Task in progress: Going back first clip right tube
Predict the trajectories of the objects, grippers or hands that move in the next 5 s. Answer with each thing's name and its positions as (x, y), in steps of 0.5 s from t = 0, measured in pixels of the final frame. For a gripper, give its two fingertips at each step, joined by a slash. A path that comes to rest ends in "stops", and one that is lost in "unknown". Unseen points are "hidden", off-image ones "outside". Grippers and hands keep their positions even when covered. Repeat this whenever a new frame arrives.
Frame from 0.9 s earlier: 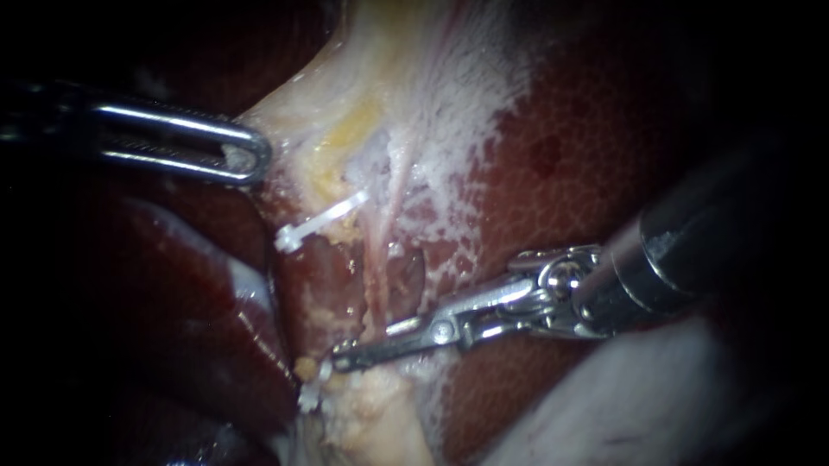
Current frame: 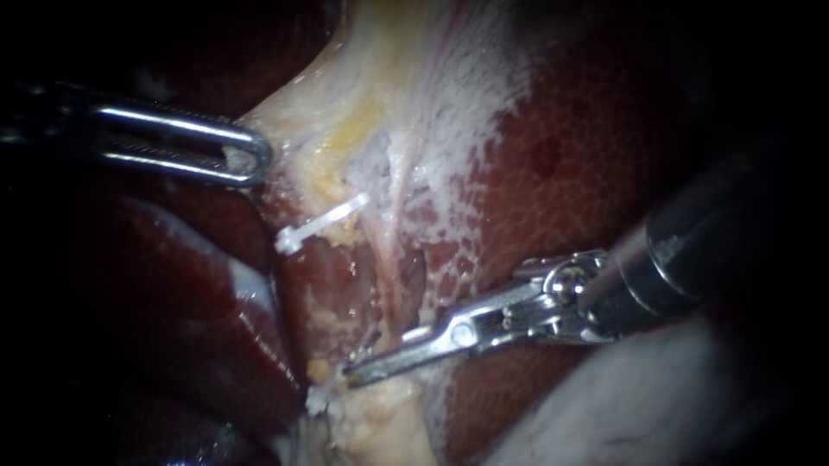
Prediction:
gallbladder: (359, 115) (359, 115) (359, 115) (360, 118) (361, 118) (361, 116) (362, 117) (363, 119) (365, 121) (368, 123) (377, 123)
white plastic clip: (321, 224) (321, 223) (321, 224) (321, 229) (323, 228) (324, 225) (324, 227) (327, 231) (332, 235) (338, 238) (361, 239)
white plastic clip: (389, 352) (408, 328) (405, 329) (394, 355) (385, 344) (392, 340) (397, 343) (399, 344) (402, 343) (405, 343) (410, 342)
thin pink tube: (389, 285) (405, 272) (403, 274) (387, 287) (380, 282) (387, 282) (392, 283) (396, 285) (399, 285) (403, 285) (411, 285)
left gripper: (271, 158)/(264, 167) (269, 158)/(263, 167) (269, 159)/(263, 168) (272, 163)/(266, 172) (275, 164)/(268, 173) (275, 164)/(268, 173) (275, 165)/(268, 174) (275, 171)/(269, 180) (280, 176)/(273, 186) (287, 182)/(280, 191) (311, 188)/(304, 197)
right gripper: (347, 381)/(348, 366) (368, 373)/(387, 307) (377, 371)/(394, 308) (356, 417)/(367, 349) (352, 412)/(354, 338) (368, 396)/(352, 324) (387, 395)/(379, 321) (432, 371)/(422, 293) (481, 345)/(468, 262) (513, 331)/(497, 247) (518, 337)/(504, 253)

